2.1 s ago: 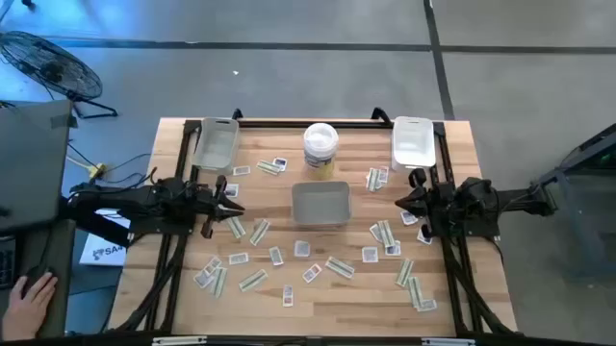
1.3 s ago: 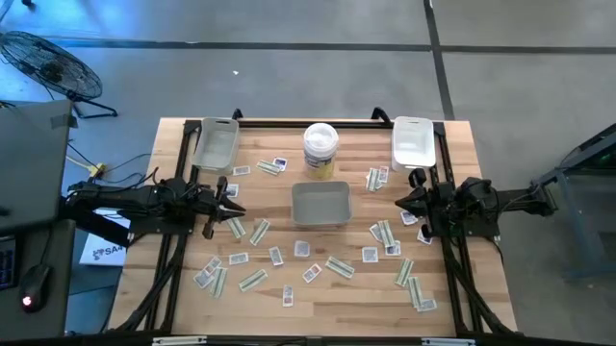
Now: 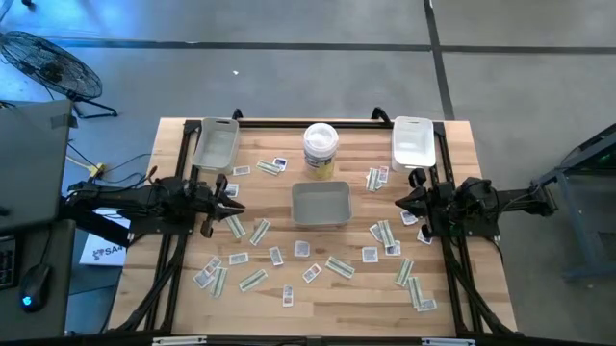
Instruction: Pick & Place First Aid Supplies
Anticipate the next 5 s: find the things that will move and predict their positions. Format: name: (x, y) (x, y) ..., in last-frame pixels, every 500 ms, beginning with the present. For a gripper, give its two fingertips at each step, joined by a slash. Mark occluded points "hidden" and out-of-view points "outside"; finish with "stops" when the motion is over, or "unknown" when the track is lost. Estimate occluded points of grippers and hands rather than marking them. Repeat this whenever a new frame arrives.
wrapped adhesive bandage: (269, 168) (269, 168) (269, 168) (269, 168) (269, 168) (269, 168) hidden hidden hidden (301, 206) (313, 205)
robot's left gripper: (245, 209)/(244, 212) (244, 188)/(244, 191) (255, 176)/(256, 179) (272, 169)/(277, 178) (275, 170)/(279, 178) (279, 169)/(282, 176) (278, 171)/(279, 172) (282, 172)/(283, 172) (287, 190)/(287, 190) (303, 212)/(303, 212) (324, 207)/(324, 207)

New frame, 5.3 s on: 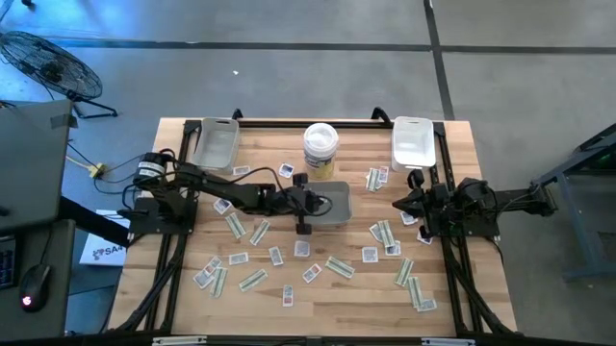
wrapped adhesive bandage: (260, 232) (260, 232) (260, 232) (260, 232) (260, 232) (260, 232) (260, 232) (274, 222) (293, 210) (307, 200) hidden
robot's left gripper: (323, 202)/(323, 202) (323, 202)/(323, 203) (324, 215)/(323, 220) (278, 240)/(278, 245) (261, 239)/(262, 245) (256, 238)/(257, 244) (255, 240)/(255, 242) (268, 248)/(268, 248) (296, 243)/(296, 243) (303, 207)/(303, 207) (302, 206)/(302, 206)

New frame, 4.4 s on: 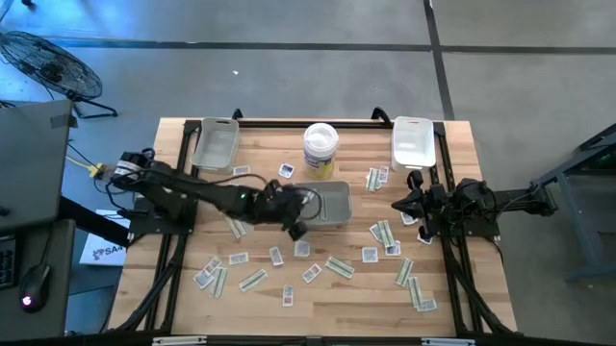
wrapped adhesive bandage: (340, 267) (340, 267) (340, 267) (340, 267) (340, 267) (340, 267) (339, 268) (337, 269) (334, 269) (326, 215) hidden
robot's left gripper: (304, 207)/(304, 207) (302, 206)/(302, 206) (303, 204)/(305, 207) (332, 246)/(333, 252) (337, 271)/(337, 277) (332, 261)/(333, 266) (329, 261)/(329, 267) (331, 265)/(331, 265) (332, 269)/(332, 269) (308, 208)/(308, 208) (302, 197)/(302, 198)

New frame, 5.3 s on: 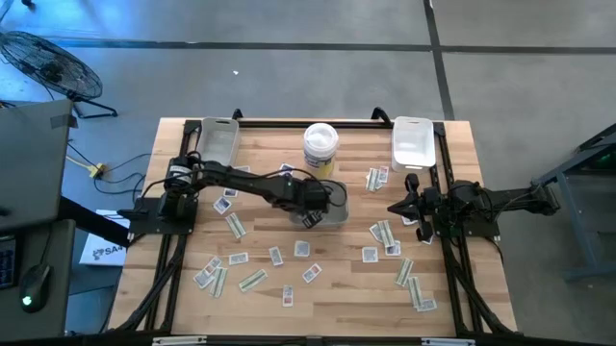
wrapped adhesive bandage: (253, 281) (253, 281) (253, 281) (253, 281) (253, 281) (253, 281) (259, 282) (286, 267) (313, 204) hidden (304, 211)
robot's left gripper: (302, 198)/(305, 201) (271, 204)/(274, 210) (241, 264)/(242, 271) (238, 280)/(235, 286) (245, 283)/(240, 288) (243, 285)/(240, 288) (249, 293)/(249, 293) (286, 275)/(286, 275) (308, 213)/(308, 214) (303, 215)/(303, 216) (298, 213)/(298, 222)

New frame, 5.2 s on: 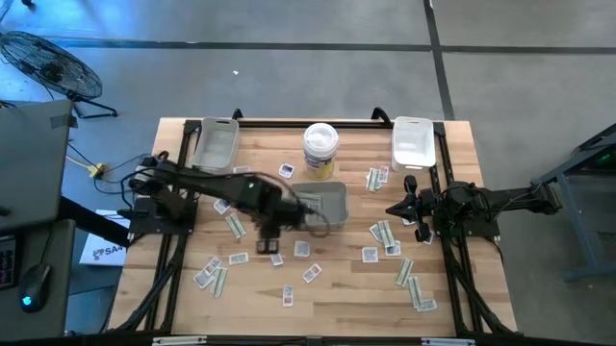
wrapped adhesive bandage: (235, 226) hidden hidden hidden hidden hidden (298, 220) hidden hidden (299, 211) (299, 211)
robot's left gripper: (274, 223)/(274, 232) (243, 243)/(244, 251) (239, 226)/(241, 234) (240, 229)/(243, 236) (243, 233)/(243, 233) (268, 237)/(268, 237) (299, 224)/(299, 224) (304, 209)/(304, 209) (305, 213)/(306, 219) (249, 277)/(249, 284) (219, 289)/(217, 295)

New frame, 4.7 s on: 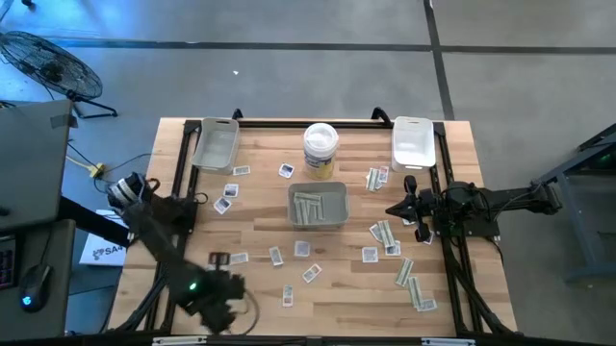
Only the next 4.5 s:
wrapped adhesive bandage: hidden (218, 282) (218, 282) (218, 282) (234, 280) (292, 254) hidden hidden (302, 210) (302, 210)
robot's left gripper: (226, 284)/(226, 290) (219, 292)/(218, 299) (216, 290)/(215, 296) (218, 288)/(217, 293) (232, 290)/(232, 290) (288, 257)/(288, 257) (300, 209)/(300, 209) (304, 208)/(304, 213) (295, 215)/(296, 226) (252, 213)/(254, 225)
robot's right gripper: (386, 211)/(386, 211) (386, 211)/(386, 211) (386, 211)/(386, 211) (386, 211)/(386, 211) (386, 211)/(386, 211) (386, 211)/(386, 211) (386, 211)/(386, 211) (386, 211)/(386, 211) (386, 211)/(386, 211) (394, 194)/(394, 194)

